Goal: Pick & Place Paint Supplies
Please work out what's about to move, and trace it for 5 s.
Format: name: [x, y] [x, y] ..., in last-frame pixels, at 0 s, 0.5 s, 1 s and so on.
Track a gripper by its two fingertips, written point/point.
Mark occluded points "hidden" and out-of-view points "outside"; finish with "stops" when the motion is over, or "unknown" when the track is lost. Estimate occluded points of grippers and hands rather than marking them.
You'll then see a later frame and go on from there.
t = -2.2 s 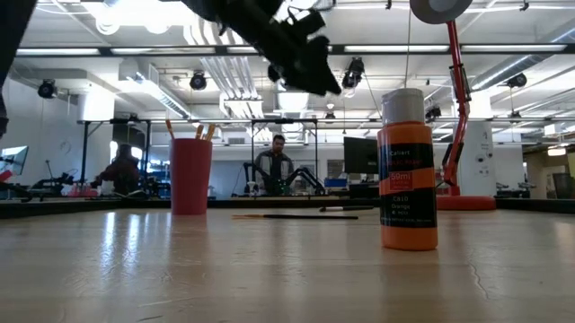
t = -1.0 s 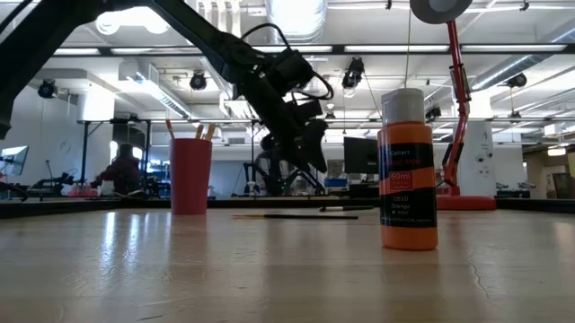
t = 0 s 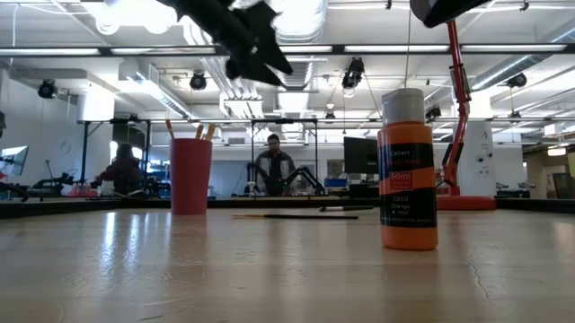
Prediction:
black paintbrush with dark bristles: [347, 208] [347, 208] [347, 208] [347, 208] [347, 208] [347, 208] [347, 208] [345, 198] [343, 181] [340, 149] [338, 95]
robot's left gripper: [281, 85]/[291, 74] [243, 41]/[251, 24] [236, 35]/[243, 16] [235, 37]/[242, 19] [227, 51]/[233, 34] [226, 54]/[233, 37] [227, 54]/[233, 37] [227, 54]/[233, 38] [227, 54]/[233, 38] [227, 54]/[233, 38] [234, 53]/[240, 37]
robot's right gripper: [428, 25]/[430, 26] [372, 59]/[373, 59] [357, 134]/[354, 130] [336, 165]/[331, 162] [328, 195]/[323, 192] [328, 205]/[323, 202] [324, 207]/[320, 205] [325, 213]/[322, 211] [321, 207]/[321, 207] [308, 133]/[308, 133] outside

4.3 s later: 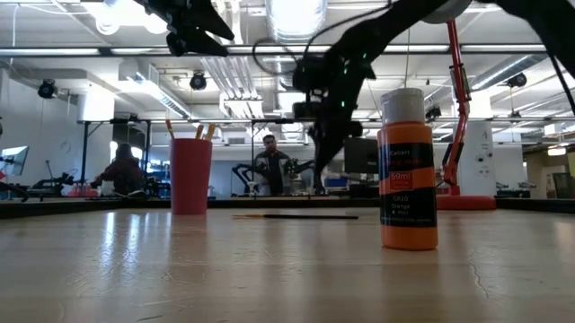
black paintbrush with dark bristles: [341, 171] [339, 117] [336, 62] [333, 7] [333, 7] [333, 7] [335, 7] [337, 7] [339, 7] [339, 7] [311, 10]
robot's left gripper: [227, 54]/[233, 38] [227, 54]/[233, 39] [254, 25]/[258, 6] outside outside outside outside outside outside outside outside
robot's right gripper: [315, 172]/[315, 172] [311, 56]/[311, 56] outside outside outside outside outside outside outside outside outside

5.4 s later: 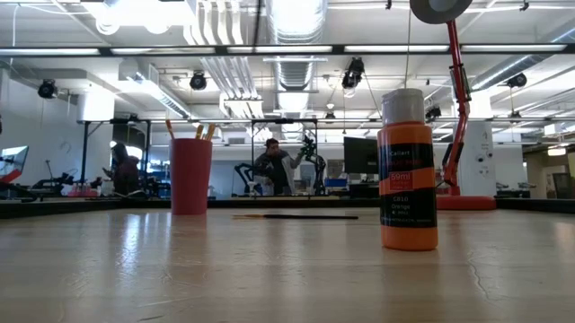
black paintbrush with dark bristles: [258, 13] [220, 44] [197, 78] [197, 116] [197, 144] [191, 160] [188, 164] [185, 169] stops
robot's left gripper: outside [213, 8]/[214, 7] [197, 55]/[197, 55] [199, 90]/[200, 90] [203, 113]/[204, 113] [201, 125]/[202, 125] [198, 125]/[204, 125] [210, 92]/[217, 91] [253, 43]/[256, 39] [260, 101]/[261, 100] [240, 170]/[237, 174]

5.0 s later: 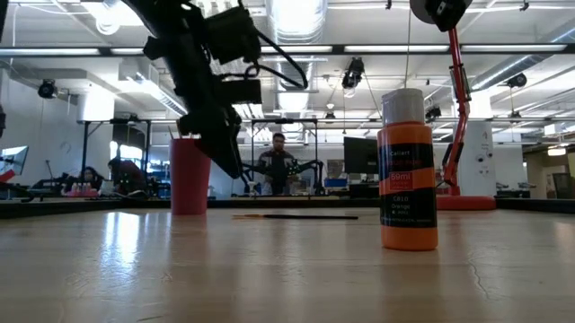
black paintbrush with orange bristles: [296, 216] [296, 216] [296, 216] [297, 212] [302, 188] [281, 151] [243, 105] [206, 59] [177, 81] [181, 96] [185, 117]
robot's left gripper: [240, 170]/[237, 174] [246, 191]/[241, 197] [240, 214]/[234, 220] [239, 217]/[238, 218] [242, 201]/[242, 201] [248, 134]/[248, 134] [225, 64]/[225, 64] [174, 45]/[174, 45] [162, 47]/[162, 47] [172, 57]/[172, 57] [180, 76]/[180, 76]

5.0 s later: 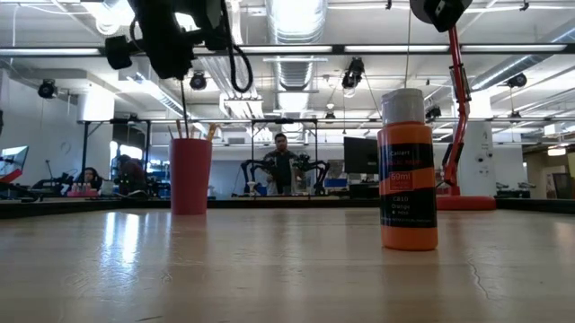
black paintbrush with orange bristles: [185, 117] [187, 130] [188, 143] [190, 156] [188, 163] stops
robot's left gripper: [180, 76]/[180, 76] [187, 97]/[187, 97] [188, 109]/[188, 109] [192, 114]/[185, 115] [190, 89]/[178, 96] [172, 62]/[171, 66] [126, 60]/[133, 51] [46, 47]/[58, 37] outside/[6, 73] outside outside
robot's right gripper: outside outside outside outside outside outside outside outside outside outside outside/[407, 4]

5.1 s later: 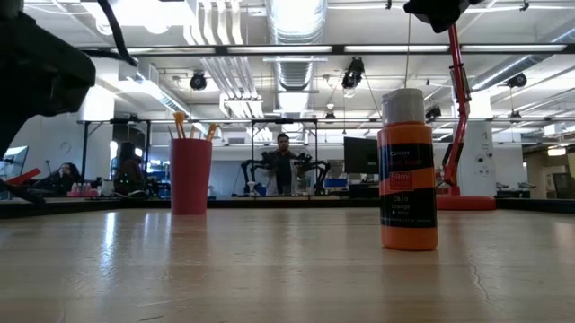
pink paint bottle: hidden hidden hidden [222, 34] [285, 4] hidden hidden hidden hidden hidden hidden
robot's left gripper: outside outside outside [233, 47]/[238, 30] outside outside outside outside outside outside outside
robot's right gripper: outside/[406, 7] [415, 9]/[408, 19] [409, 6]/[406, 11] outside outside outside outside outside outside outside outside

